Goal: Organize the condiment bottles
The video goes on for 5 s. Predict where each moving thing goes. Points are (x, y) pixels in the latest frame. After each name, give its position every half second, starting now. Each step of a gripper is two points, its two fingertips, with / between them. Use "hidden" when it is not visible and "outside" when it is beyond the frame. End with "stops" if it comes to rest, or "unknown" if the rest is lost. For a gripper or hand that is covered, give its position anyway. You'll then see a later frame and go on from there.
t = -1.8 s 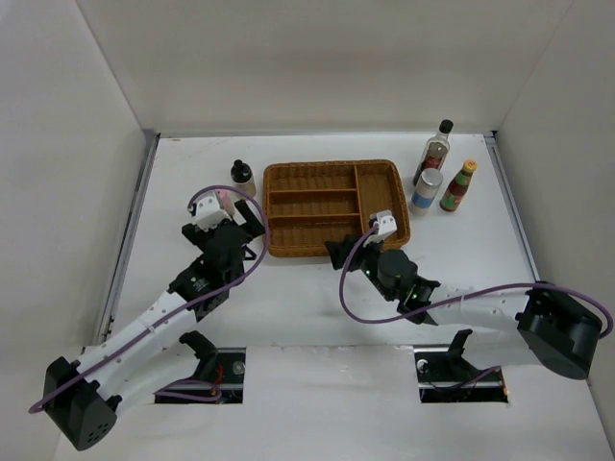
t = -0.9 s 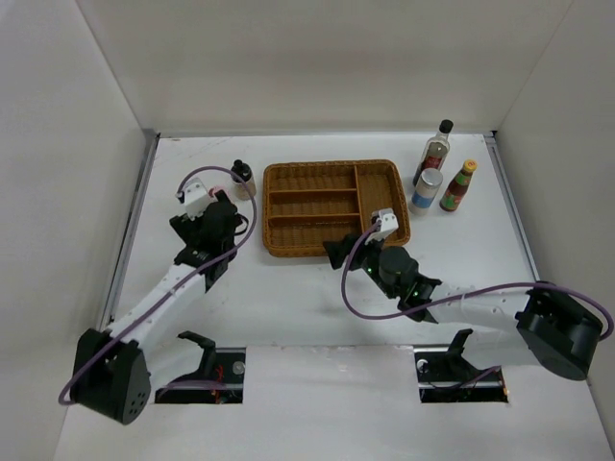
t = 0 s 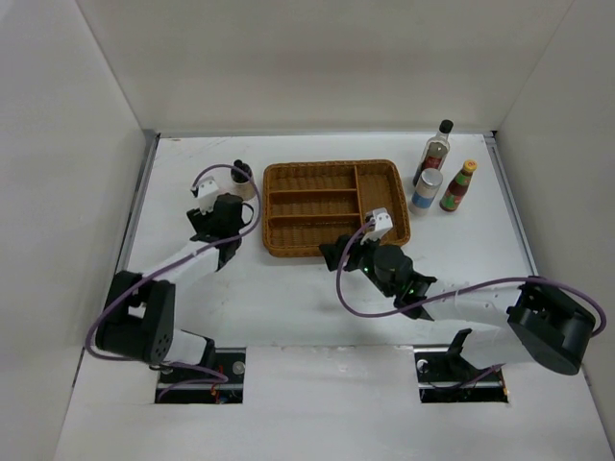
pink-capped shaker: hidden hidden (222, 201) (222, 201) hidden hidden hidden hidden hidden hidden (294, 198)
robot's left gripper: (208, 226)/(227, 217) (258, 163)/(279, 157) (279, 164)/(298, 161) (276, 169)/(306, 164) (227, 170)/(258, 158) (209, 195)/(235, 184) (204, 200)/(225, 189) (211, 198)/(225, 191) (268, 176)/(284, 172) (285, 188)/(301, 186) (276, 194)/(307, 190)
robot's right gripper: (321, 244)/(344, 237) (326, 238)/(349, 233) (328, 236)/(352, 231) (330, 234)/(355, 230) (328, 238)/(353, 234) (327, 239)/(352, 235) (327, 241)/(353, 237) (329, 240)/(350, 237) (337, 234)/(340, 233) (320, 248)/(323, 245) (310, 263)/(318, 254)

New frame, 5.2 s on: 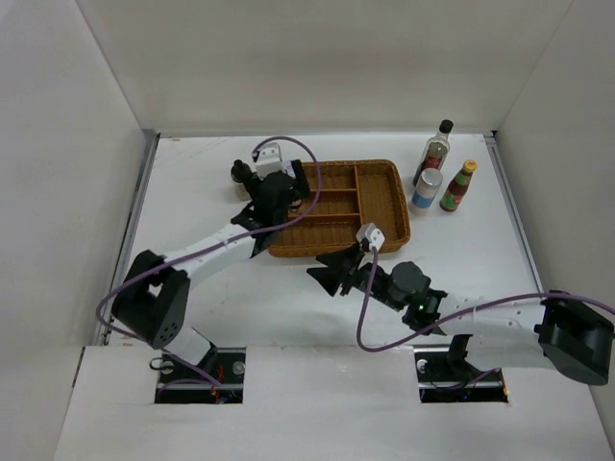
black-capped shaker: (243, 180) hidden hidden hidden hidden hidden hidden (285, 227) stops
silver-lidded jar with blue label: (425, 191) (425, 191) (425, 191) (425, 191) (425, 191) (425, 191) (425, 191) (425, 191) (425, 191) (424, 189) (415, 177)
robot's left gripper: (266, 183)/(299, 177) (226, 178)/(255, 167) (231, 174)/(256, 165) (229, 182)/(248, 176) (267, 194)/(288, 192) (274, 216)/(295, 215) (262, 224)/(296, 222) (235, 232)/(266, 221) (237, 235)/(266, 222) (238, 236)/(267, 224) (232, 235)/(261, 221)
robot's right gripper: (306, 269)/(315, 258) (301, 275)/(311, 262) (292, 285)/(304, 268) (295, 279)/(306, 263) (330, 244)/(334, 241) (346, 233)/(354, 229) (352, 219)/(354, 218) (409, 166)/(433, 173) (418, 174)/(448, 184) (421, 176)/(440, 182) (413, 157)/(436, 162)

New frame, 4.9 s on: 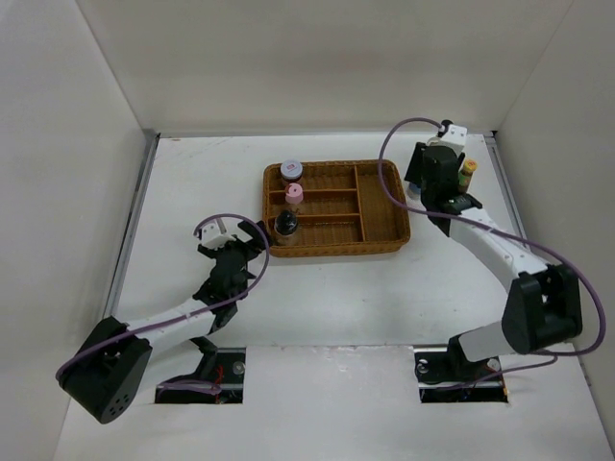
silver-lidded jar with blue label: (421, 179) (385, 168) (373, 169) stops
tall glass bottle with red label: (432, 156) (432, 156) (432, 156) (432, 156) (432, 156) (432, 156) (433, 155) (430, 154) (396, 164) (382, 171) (379, 177)
robot's right gripper: (417, 164)/(439, 169) (378, 149)/(399, 151) (365, 158)/(386, 159) (364, 155)/(385, 156) (375, 129)/(403, 132) (443, 117)/(473, 127) (443, 126)/(454, 130) (444, 120)/(457, 123) (405, 119)/(418, 121) (382, 135)/(394, 136) (378, 142)/(392, 143)

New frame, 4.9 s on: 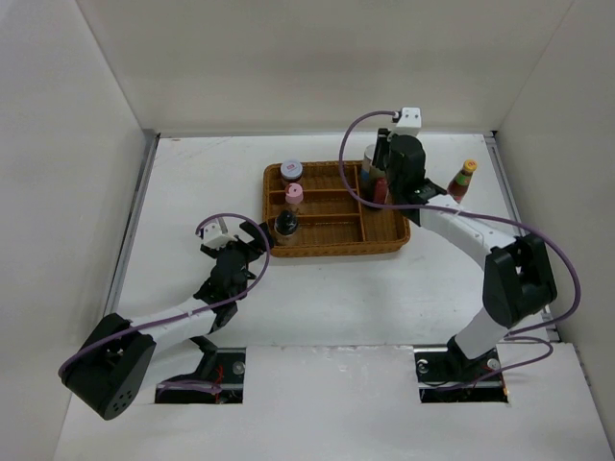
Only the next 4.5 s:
yellow-capped sauce bottle: (457, 186) (457, 186) (457, 186) (457, 186) (453, 191) (420, 187) (389, 201) (377, 212) stops
robot's left gripper: (236, 236)/(264, 223) (236, 236)/(264, 223) (237, 236)/(265, 223) (238, 236)/(265, 223) (238, 237)/(266, 224) (227, 233)/(254, 218) (212, 242)/(235, 221) (217, 245)/(240, 224) stops
robot's right gripper: (379, 143)/(392, 143) (389, 132)/(416, 136) (472, 152)/(500, 168) (461, 162)/(483, 173) (464, 166)/(475, 171) (431, 155)/(444, 159) (389, 181)/(401, 182) (372, 188)/(386, 188) (400, 172)/(433, 181) (450, 206)/(451, 206)

